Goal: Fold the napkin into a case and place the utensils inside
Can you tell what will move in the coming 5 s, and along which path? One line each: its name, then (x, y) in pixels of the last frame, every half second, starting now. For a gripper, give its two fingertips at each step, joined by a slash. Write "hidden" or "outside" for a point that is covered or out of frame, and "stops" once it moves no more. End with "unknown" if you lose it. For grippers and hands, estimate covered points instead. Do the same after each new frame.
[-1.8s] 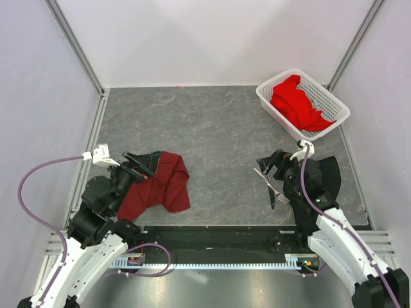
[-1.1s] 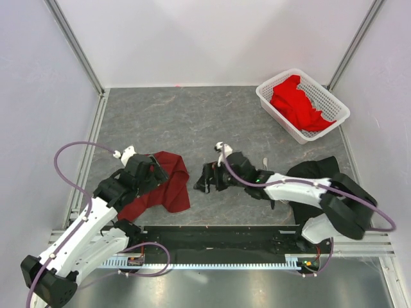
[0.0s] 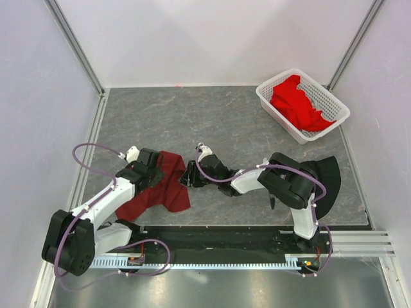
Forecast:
dark red cloth napkin: (157, 185) (163, 174) (161, 166) (160, 164) (193, 156) (198, 138) (196, 132) (197, 142) (198, 147) stops
robot's left gripper: (158, 177)/(161, 174) (155, 159)/(155, 159) (113, 125)/(113, 125) (95, 132)/(95, 132) (152, 109)/(152, 109) (143, 126)/(148, 121) (173, 157)/(176, 155) (182, 189)/(185, 187) (168, 171)/(177, 164) (156, 151)/(162, 148) (153, 148)/(158, 146)
robot's right gripper: (179, 181)/(185, 180) (193, 173)/(193, 173) (204, 140)/(204, 140) (224, 131)/(224, 131) (225, 99)/(225, 99) (228, 111)/(244, 108) (202, 146)/(213, 143) (201, 158)/(211, 155) (199, 172)/(208, 169) (192, 176)/(199, 174) (193, 180)/(199, 178)

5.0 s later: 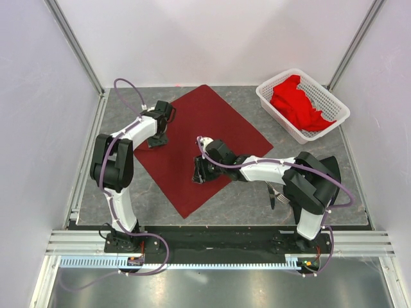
dark red cloth napkin: (198, 149) (198, 149) (198, 149) (198, 149) (198, 149) (198, 149) (197, 149) (194, 148) (192, 148) (192, 149) (190, 152)
robot's left gripper: (153, 147)/(158, 146) (153, 147)/(155, 147) (154, 148)/(158, 147) (138, 135)/(138, 135) (147, 135)/(151, 134) (153, 143)/(158, 142) (155, 145)/(157, 145) (140, 134)/(140, 134) (122, 134)/(127, 131) (168, 174)/(171, 172) (169, 192)/(173, 189)
robot's right gripper: (193, 180)/(199, 177) (192, 184)/(198, 182) (192, 185)/(197, 183) (191, 185)/(197, 183) (191, 187)/(197, 184) (191, 187)/(197, 184) (191, 187)/(197, 184) (191, 187)/(197, 184) (196, 182)/(204, 179) (208, 164)/(219, 161) (210, 163)/(221, 160)

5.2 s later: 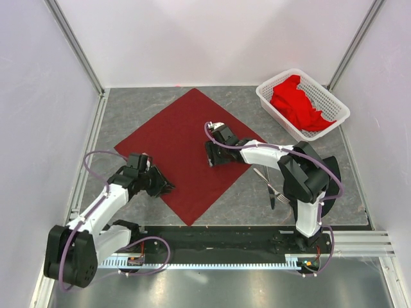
robot's left gripper: (171, 190)/(174, 187) (178, 165)/(181, 163) (176, 180)/(179, 178) (169, 168)/(174, 165) (155, 156)/(161, 150) (152, 159)/(156, 152) (155, 166)/(158, 158) (148, 170)/(153, 161) (135, 175)/(142, 163) (115, 173)/(119, 165) (111, 168)/(116, 161)
robot's right gripper: (209, 163)/(221, 159) (204, 156)/(216, 152) (207, 157)/(222, 150) (199, 197)/(211, 187) (192, 211)/(196, 206) (192, 221)/(196, 214) (193, 220)/(196, 215) (194, 218)/(194, 218) (194, 215)/(194, 215) (200, 212)/(200, 212) (207, 214)/(207, 214)

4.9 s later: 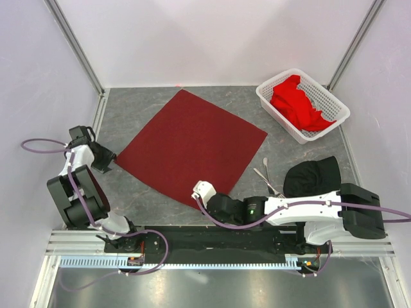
dark red cloth napkin: (192, 151) (193, 152) (193, 152) (193, 151) (194, 145) (154, 159) (150, 166) (174, 146) (172, 116) (155, 146) (167, 178)
robot's left gripper: (110, 168)/(115, 160) (116, 167)/(122, 161) (114, 168)/(118, 164) (116, 166)/(116, 165) (117, 150)/(117, 150) (77, 96)/(77, 96) (68, 99)/(68, 99) (115, 107)/(115, 107) (91, 69)/(91, 69) (33, 94)/(33, 94) (97, 92)/(97, 92)
robot's right gripper: (207, 214)/(207, 214) (211, 213)/(211, 213) (213, 212)/(213, 212) (214, 211)/(214, 211) (220, 196)/(220, 196) (215, 164)/(215, 164) (230, 130)/(230, 130) (236, 110)/(236, 110) (240, 84)/(240, 84) (278, 105)/(278, 105) (235, 106)/(235, 106)

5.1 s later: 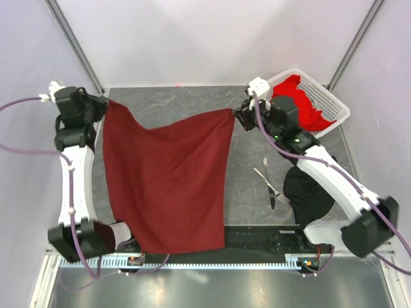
dark red cloth napkin: (168, 181) (181, 167) (188, 161) (186, 149) (171, 138) (169, 154) (180, 162) (188, 145) (191, 144) (191, 149) (191, 153)
robot's left gripper: (105, 99)/(105, 99) (137, 114)/(137, 114) (135, 110)/(135, 110) (129, 98)/(129, 98) (80, 84)/(80, 84) (34, 135)/(34, 135) (114, 100)/(114, 100) (136, 108)/(136, 108) (135, 116)/(135, 116) (136, 147)/(136, 147) (135, 155)/(135, 155)
robot's right gripper: (234, 110)/(234, 110) (241, 113)/(241, 113) (242, 111)/(242, 111) (256, 104)/(256, 104) (288, 91)/(288, 91) (296, 105)/(296, 105) (253, 97)/(253, 97) (247, 100)/(247, 100) (248, 114)/(248, 114) (247, 151)/(247, 151) (249, 157)/(249, 157)

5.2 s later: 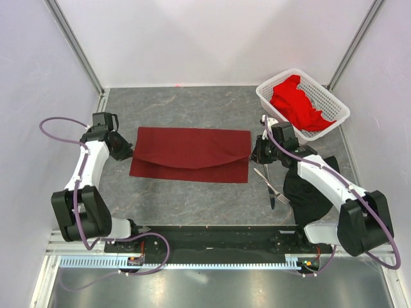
robot's left gripper: (131, 154)/(131, 154) (131, 166)/(131, 166) (131, 168)/(131, 168) (130, 169)/(130, 169) (128, 164)/(128, 164) (127, 169)/(127, 169) (125, 166)/(125, 166) (126, 172)/(126, 172) (126, 172)/(126, 172) (119, 169)/(125, 163) (133, 168)/(133, 168)
robot's right gripper: (250, 158)/(250, 158) (249, 172)/(249, 172) (247, 173)/(247, 173) (246, 179)/(246, 179) (244, 171)/(244, 171) (245, 178)/(245, 178) (245, 177)/(245, 177) (243, 183)/(243, 183) (244, 185)/(244, 185) (240, 188)/(250, 187) (232, 178)/(239, 178)

